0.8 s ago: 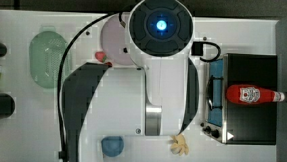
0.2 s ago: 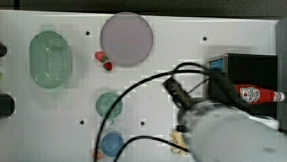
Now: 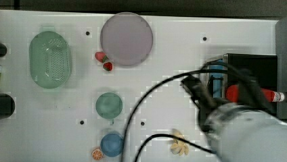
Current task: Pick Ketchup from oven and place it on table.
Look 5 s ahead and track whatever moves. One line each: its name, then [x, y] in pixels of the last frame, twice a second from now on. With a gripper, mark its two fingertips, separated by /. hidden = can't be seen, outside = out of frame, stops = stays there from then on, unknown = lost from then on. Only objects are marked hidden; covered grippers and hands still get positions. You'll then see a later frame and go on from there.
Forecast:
red ketchup bottle: [253, 94] [253, 94] [253, 94] [253, 94] [253, 94] [263, 98] [246, 84] [216, 59] [191, 38] hidden hidden
gripper: [208, 116]/[190, 86] [240, 115]/[230, 86] [257, 110]/[253, 84] [256, 106]/[255, 82] [246, 111]/[246, 89] [249, 107]/[250, 92] [251, 110]/[249, 93] [240, 82]/[233, 60] [175, 65]/[162, 49] [156, 86]/[145, 74] [159, 95]/[149, 83]

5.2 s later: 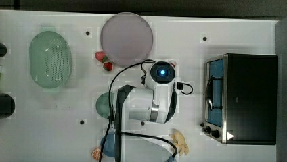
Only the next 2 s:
gripper: [158, 97]/[149, 86] [157, 98]/[144, 84] [159, 77]/[144, 59] [166, 64]/[144, 39] [168, 76]/[142, 50]

